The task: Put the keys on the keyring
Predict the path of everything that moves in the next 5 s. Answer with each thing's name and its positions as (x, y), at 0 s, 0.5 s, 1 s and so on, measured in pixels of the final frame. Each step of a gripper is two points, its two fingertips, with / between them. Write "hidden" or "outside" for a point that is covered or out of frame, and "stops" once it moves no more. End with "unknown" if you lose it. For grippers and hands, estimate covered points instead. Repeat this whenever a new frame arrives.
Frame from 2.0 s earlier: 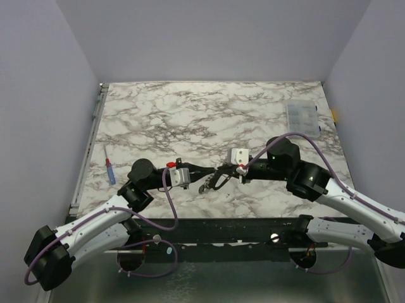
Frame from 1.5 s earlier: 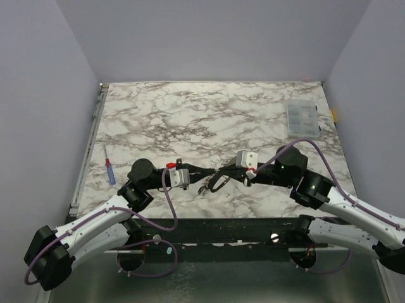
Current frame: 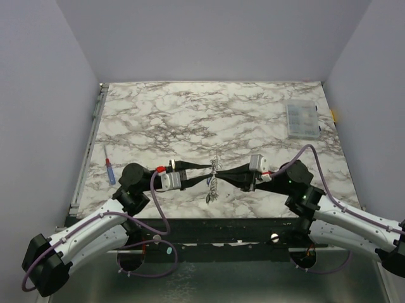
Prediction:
metal keyring plate with tagged keys: (214, 179) (217, 179) (219, 178) (220, 177) (220, 177) (222, 175) (219, 172) (214, 168) (210, 166) (211, 170) (212, 173)
robot's left gripper: (211, 166)/(213, 173) (212, 167)/(213, 177) (215, 169)/(216, 177) (216, 168)/(217, 179) (217, 170)/(217, 182) (220, 176)/(220, 177) (218, 173)/(218, 174) (213, 162)/(213, 162) (208, 159)/(208, 159) (208, 166)/(208, 167) (207, 173)/(207, 173)
robot's right gripper: (215, 173)/(215, 173) (217, 175)/(217, 175) (219, 174)/(219, 174) (218, 171)/(218, 171) (220, 172)/(220, 172) (217, 173)/(217, 173) (219, 171)/(219, 171) (216, 180)/(219, 162) (218, 175)/(222, 157) (212, 180)/(216, 164) (207, 174)/(209, 165)

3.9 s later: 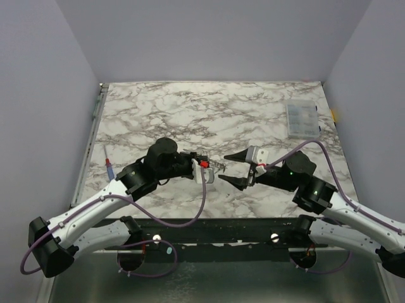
metal keyring plate with tagged keys: (209, 165) (211, 169) (212, 173) (211, 172) (211, 172) (207, 170) (203, 168) (200, 164) (200, 160) (200, 156) (201, 156)
robot's left gripper: (208, 159)/(208, 159) (208, 165)/(208, 165) (207, 172)/(207, 173) (207, 173)/(207, 173) (208, 170)/(207, 176) (207, 164)/(207, 176) (200, 160)/(203, 171) (199, 164)/(203, 176) (200, 162)/(205, 172) (204, 158)/(208, 165) (209, 158)/(211, 160)
robot's right gripper: (218, 175)/(223, 157) (212, 180)/(217, 163) (207, 175)/(210, 163) (205, 173)/(206, 170) (206, 170)/(206, 170) (208, 167)/(208, 167) (209, 165)/(209, 165) (208, 157)/(208, 157) (209, 155)/(209, 155) stops

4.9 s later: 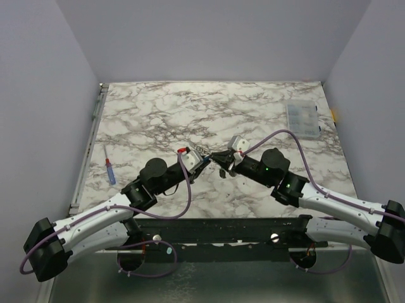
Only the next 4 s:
metal keyring plate with tagged keys: (201, 156) (202, 158) (203, 161) (209, 144) (212, 137) (209, 155) (208, 167) stops
robot's left gripper: (209, 157)/(211, 160) (208, 156)/(208, 157) (199, 153)/(199, 153) (200, 132)/(201, 132) (197, 169)/(198, 169) (193, 171)/(201, 175) (166, 126)/(189, 132) (140, 128)/(166, 131) (136, 126)/(163, 127)
robot's right gripper: (211, 154)/(211, 154) (206, 158)/(212, 148) (210, 159)/(221, 144) (220, 153)/(235, 140) (228, 153)/(246, 142) (225, 155)/(244, 144) (228, 147)/(250, 136) (231, 134)/(255, 127) (225, 135)/(248, 128)

